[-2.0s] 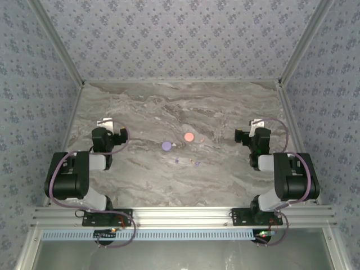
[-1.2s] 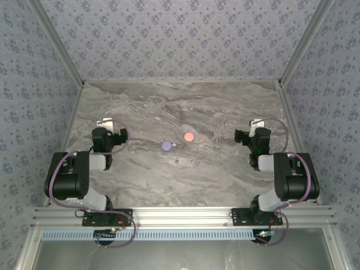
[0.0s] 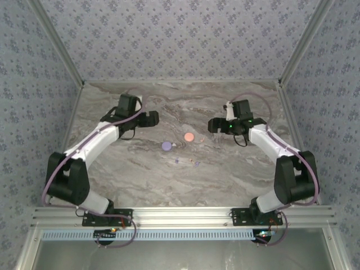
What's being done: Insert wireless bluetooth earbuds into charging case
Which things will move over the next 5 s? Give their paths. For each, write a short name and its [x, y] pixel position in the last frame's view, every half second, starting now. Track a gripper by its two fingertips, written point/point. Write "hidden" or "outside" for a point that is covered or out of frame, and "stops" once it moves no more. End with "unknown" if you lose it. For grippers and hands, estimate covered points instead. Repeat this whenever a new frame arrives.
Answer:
robot's left gripper: [135, 118]/[154, 116] [162, 125]/[173, 123] [174, 133]/[181, 131] [177, 132]/[184, 131] [179, 136]/[186, 134] [183, 136]/[188, 134] [185, 137]/[189, 135] [186, 136]/[189, 134] [186, 135]/[189, 133] stops
robot's right gripper: [211, 125]/[228, 126] [196, 131]/[202, 132] [192, 134]/[196, 135] [192, 136]/[196, 137] [192, 136]/[195, 137] [192, 136]/[194, 137] [192, 136]/[194, 137] [192, 135]/[194, 136] [192, 134]/[195, 135] [191, 134]/[194, 136] [194, 132]/[198, 135]

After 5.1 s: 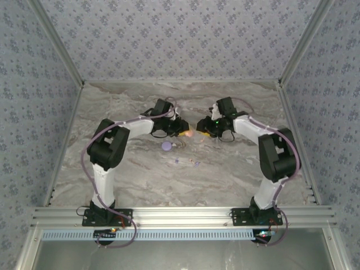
pink round charging case: [189, 133] [185, 110] [186, 103] [190, 103] [190, 103] [190, 104] [190, 104] [190, 105] [189, 114] [191, 116] [192, 118]
robot's left gripper: [188, 131]/[190, 129] [182, 103]/[184, 102] [185, 97]/[187, 97] [189, 100]/[190, 100] [189, 99]/[190, 100] [187, 103]/[190, 105] [188, 105]/[191, 106] [189, 106]/[190, 106] [187, 113]/[189, 116] [190, 114]/[191, 117] [190, 116]/[191, 119]
robot's right gripper: [196, 129]/[202, 132] [201, 113]/[207, 114] [195, 104]/[197, 103] [192, 103]/[194, 102] [192, 103]/[193, 102] [193, 103]/[194, 103] [193, 104]/[193, 103] [192, 106]/[195, 104] [196, 112]/[202, 109] [193, 117]/[199, 114] [194, 117]/[200, 114]

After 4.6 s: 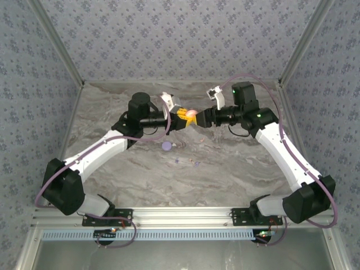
pink round charging case: [191, 116] [192, 118] [191, 121] [186, 122] [184, 127] [183, 127] stops
robot's left gripper: [191, 114]/[192, 117] [190, 117]/[191, 120] [191, 119]/[192, 121] [185, 122]/[186, 124] [183, 127]/[184, 129] [181, 127]/[183, 129] stops
robot's right gripper: [193, 118]/[200, 114] [194, 117]/[201, 114] [196, 114]/[204, 111] [207, 118]/[215, 118] [205, 131]/[207, 132] [201, 132]/[201, 132] [201, 134]/[202, 134] [204, 138]/[205, 138] [203, 143]/[204, 143] [200, 142]/[203, 142] [195, 138]/[202, 137]

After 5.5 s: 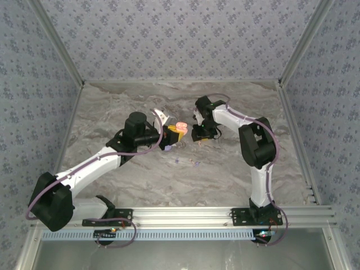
pink round charging case: [181, 129] [181, 129] [181, 130] [181, 130] [181, 131] [181, 132] [184, 132] [186, 130] [190, 127] [193, 123] [195, 117]
pink earbud: [200, 143] [200, 143] [200, 144] [200, 144] [204, 142] [209, 137] [207, 129] [204, 121] [200, 115] [196, 111] [195, 111]
robot's left gripper: [180, 130]/[182, 131] [180, 130]/[182, 132] [180, 130]/[182, 132] [180, 130]/[182, 132] [179, 130]/[181, 132] [179, 132]/[181, 133] [183, 134]/[185, 134] [185, 130]/[187, 131] [189, 129]/[191, 130] [192, 123]/[193, 124] [195, 117]/[197, 118]
robot's right gripper: [196, 140]/[202, 139] [196, 142]/[202, 141] [196, 142]/[202, 141] [198, 142]/[202, 141] [204, 140]/[207, 140] [209, 133]/[211, 134] [207, 123]/[210, 124] [205, 117]/[207, 117] [201, 111]/[203, 112] [197, 104]/[199, 104] [195, 105]/[197, 105]

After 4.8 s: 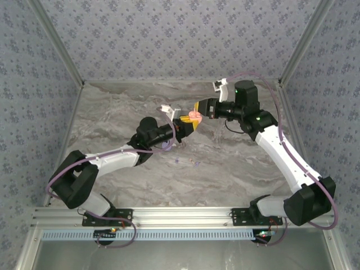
pink earbud: [195, 110] [195, 111] [195, 112] [195, 113] [195, 114] [195, 115] [195, 117] [195, 118] [195, 119] hidden hidden
robot's right gripper: [195, 105]/[198, 104] [195, 105]/[197, 105] [195, 105]/[197, 105] [194, 106]/[197, 105] [194, 108]/[197, 108] [192, 110]/[197, 109] [192, 111]/[200, 109] [196, 114]/[201, 112] [194, 115]/[199, 114] [191, 115]/[195, 114] [188, 117]/[194, 114]

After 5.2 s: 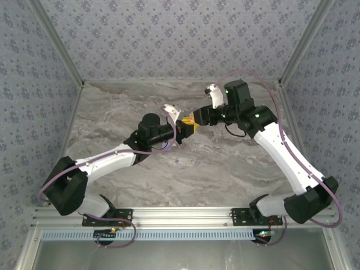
pink round charging case: [195, 120] [182, 121] [170, 121] [164, 122] [164, 122] stops
pink earbud: [192, 161] [192, 161] [192, 161] [192, 161] [192, 161] [194, 160] [196, 158] [201, 155] [209, 150] stops
robot's left gripper: [194, 120]/[196, 122] [176, 115]/[178, 117] [164, 121]/[167, 123] [162, 123]/[165, 124] stops
robot's right gripper: [193, 114]/[200, 112] [205, 125]/[213, 124] [196, 151]/[202, 149] [190, 160]/[195, 158] [187, 158]/[192, 155] [187, 160]/[191, 158] [189, 159]/[192, 158] [200, 150]/[203, 149] [205, 148]/[212, 147] stops

